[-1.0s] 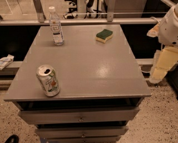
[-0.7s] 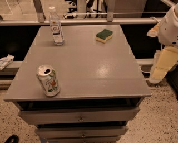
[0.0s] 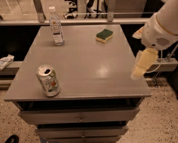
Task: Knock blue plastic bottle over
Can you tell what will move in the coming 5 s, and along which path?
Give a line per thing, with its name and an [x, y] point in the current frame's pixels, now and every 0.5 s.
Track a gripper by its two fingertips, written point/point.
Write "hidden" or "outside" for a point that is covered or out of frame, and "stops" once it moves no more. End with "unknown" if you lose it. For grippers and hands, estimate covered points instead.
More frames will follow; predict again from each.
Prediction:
robot gripper with yellow fingers: [135, 77]/[134, 36] [123, 77]/[124, 37] [112, 76]/[115, 38] [102, 66]/[109, 31] [89, 57]/[98, 26] [75, 48]/[85, 22] [60, 39]/[72, 18] [55, 36]/[66, 17] [49, 33]/[60, 16] [48, 31]/[57, 16] [50, 27]/[53, 21]

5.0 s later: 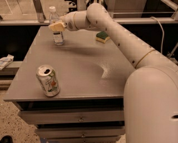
clear plastic bottle with white cap: [57, 27] [61, 24] [70, 27] [77, 35] [83, 43] [80, 45] [76, 46] [73, 48] [72, 50] stops
robot gripper with yellow fingers: [50, 27]/[53, 21] [55, 24]/[58, 18] [64, 28]/[66, 21] [71, 36]/[73, 29] [77, 46]/[78, 38] [74, 49]/[75, 41] [71, 51]/[72, 43] [69, 55]/[70, 45] [69, 58]/[71, 45] [75, 56]/[78, 37] [86, 53]/[90, 30]

